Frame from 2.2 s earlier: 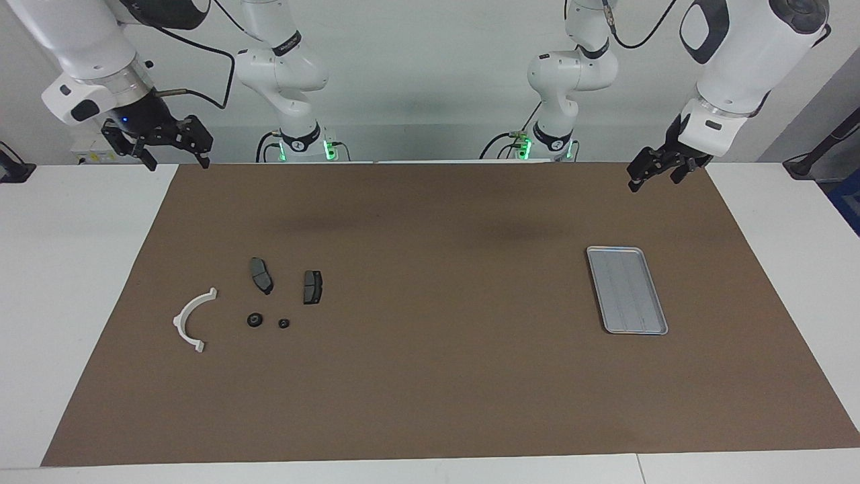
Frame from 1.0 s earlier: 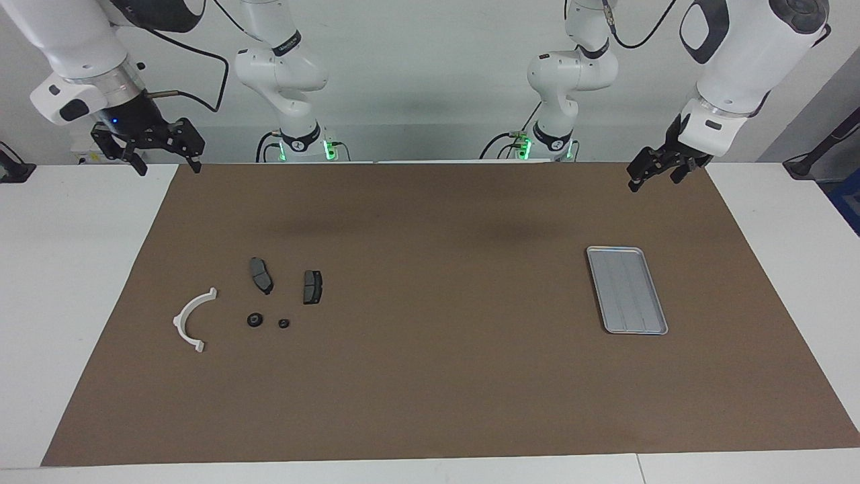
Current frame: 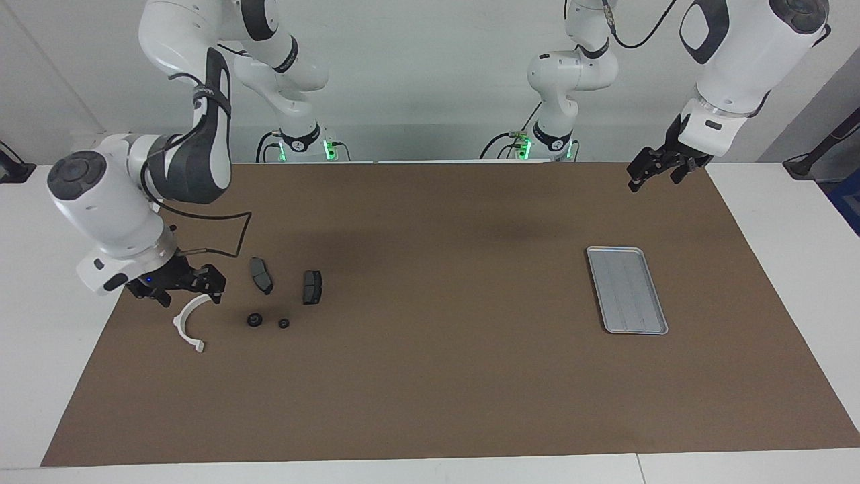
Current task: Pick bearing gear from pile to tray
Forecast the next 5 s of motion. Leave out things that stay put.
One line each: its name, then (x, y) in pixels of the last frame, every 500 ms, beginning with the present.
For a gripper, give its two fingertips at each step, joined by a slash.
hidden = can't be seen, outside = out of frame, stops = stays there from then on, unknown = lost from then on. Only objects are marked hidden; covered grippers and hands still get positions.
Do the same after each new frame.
larger black bearing gear: (255, 320) (255, 320) (255, 320) (255, 320) (255, 320) (255, 320) (255, 320) (255, 320) (254, 320) (248, 316) (283, 299)
robot's right gripper: (170, 304)/(217, 301) (204, 346)/(247, 343) (225, 342)/(263, 341) (223, 325)/(263, 324) (228, 322)/(268, 320) (231, 320)/(270, 319) (232, 320)/(271, 319) (238, 322)/(269, 321) (247, 323)/(261, 323) (240, 321)/(255, 321) (247, 306)/(264, 305)

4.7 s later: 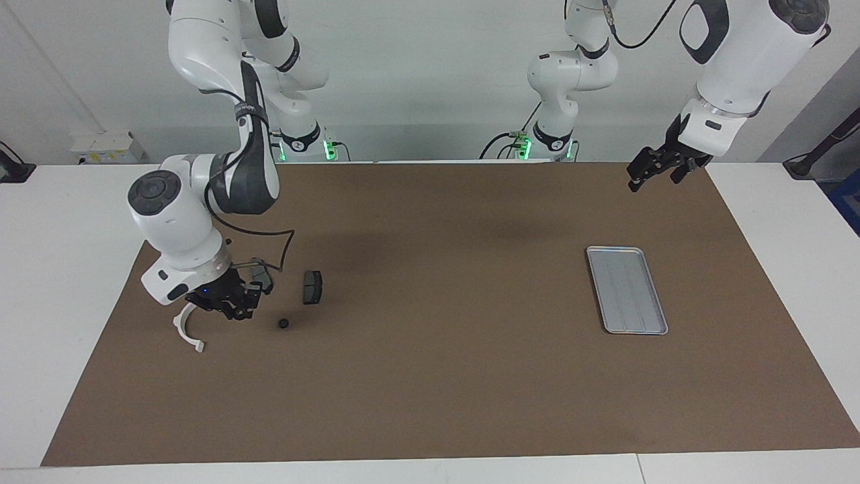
larger black bearing gear: (241, 311) (322, 288) (385, 279) (427, 277) (444, 280) stops
robot's left gripper: (636, 188)/(674, 180) (636, 188)/(674, 180) (636, 188)/(674, 180) (636, 188)/(674, 180) (635, 187)/(674, 179) (636, 187)/(674, 179) (637, 187)/(675, 179) (633, 195)/(671, 186) (555, 230)/(588, 216) (462, 275)/(493, 260) (445, 292)/(475, 277)
robot's right gripper: (232, 316)/(249, 315) (305, 294)/(322, 293) (388, 275)/(404, 275) (423, 283)/(437, 284) (438, 283)/(452, 284) (439, 289)/(452, 290) (432, 289)/(455, 290) (408, 288)/(443, 292) (321, 303)/(361, 307) (245, 320)/(285, 319) (260, 314)/(298, 311)

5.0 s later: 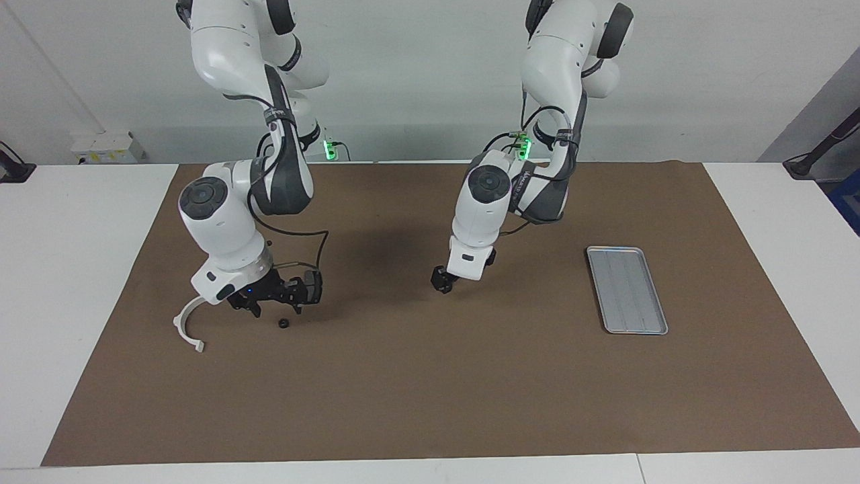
larger black bearing gear: (445, 286) (445, 286) (445, 286) (443, 287) (443, 288) (487, 286) (566, 275) (614, 267) (612, 264) stops
smaller black bearing gear: (284, 323) (284, 323) (284, 323) (284, 323) (284, 323) (284, 324) (302, 314) (365, 279) (431, 259) (453, 271) (450, 278)
robot's left gripper: (444, 292)/(474, 277) (434, 294)/(464, 278) (435, 297)/(463, 282) (435, 294)/(454, 284) (440, 292)/(451, 287) (477, 291)/(487, 284) (572, 276)/(584, 270) (625, 275)/(637, 272) (611, 270)/(623, 267) stops
robot's right gripper: (260, 314)/(298, 311) (252, 319)/(289, 317) (259, 323)/(295, 320) (264, 325)/(298, 322) (270, 327)/(298, 325) (279, 328)/(290, 327) (291, 322)/(301, 321) (347, 283)/(359, 284) (429, 261)/(440, 262) (448, 276)/(458, 277) (444, 282)/(454, 283)

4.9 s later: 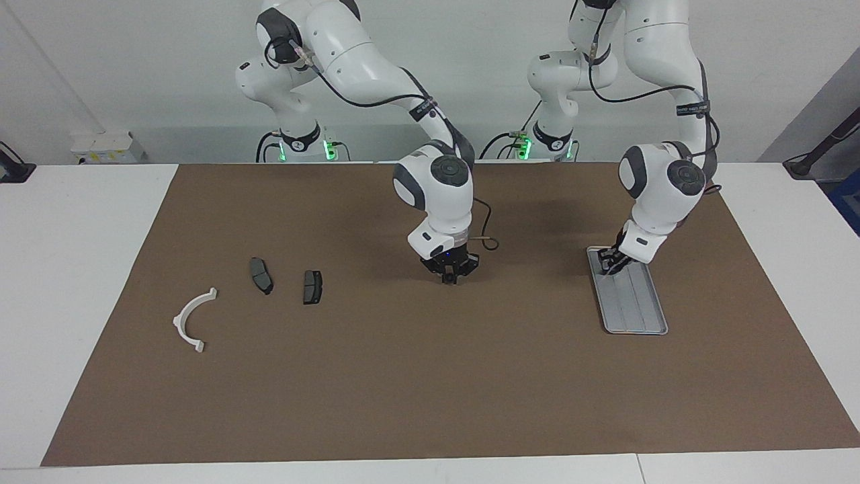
smaller black bearing gear: (450, 278) (449, 280) (449, 280) (449, 280) (449, 280) (449, 280) (449, 280) (449, 280) (449, 280) (480, 281) (559, 281)
robot's left gripper: (606, 272)/(618, 270) (605, 273)/(622, 270) (607, 279)/(624, 274) (545, 280)/(561, 273) (471, 286)/(488, 278) (444, 289)/(461, 281) (445, 285)/(461, 277) (440, 287)/(456, 279) (444, 286)/(452, 283) (472, 286)/(479, 282) (567, 286)/(575, 282)
robot's right gripper: (445, 281)/(454, 282) (445, 283)/(454, 284) (439, 282)/(464, 285) (402, 279)/(432, 285) (296, 272)/(331, 273) (208, 238)/(246, 237) (164, 198)/(215, 196) (157, 176)/(210, 174) (147, 173)/(198, 173) stops

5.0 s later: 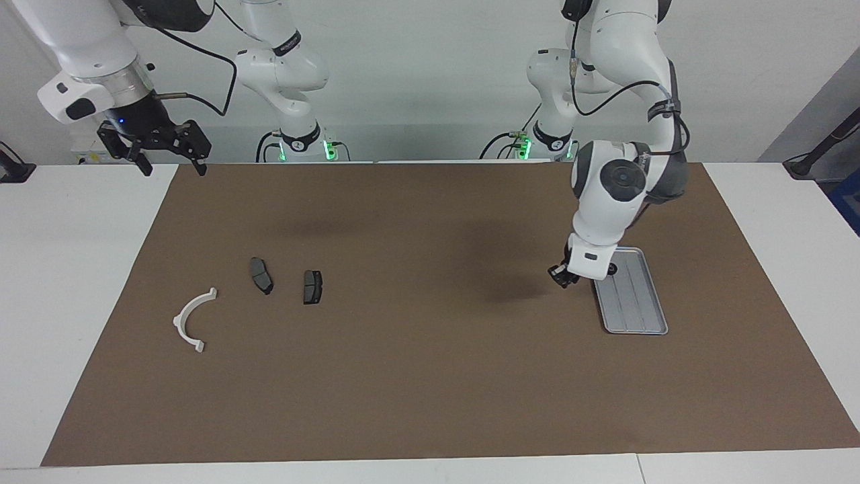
smaller black bearing gear: (562, 281) (626, 283) (630, 287) (628, 292) stops
robot's left gripper: (569, 286)/(577, 282) (633, 290)/(641, 287) (633, 295)/(641, 293) (630, 299)/(638, 296) (627, 302)/(642, 296) (654, 273)/(687, 260) (664, 208)/(699, 195) (659, 204)/(695, 193) (655, 200)/(691, 191) (660, 205)/(697, 197) (655, 208)/(694, 200)

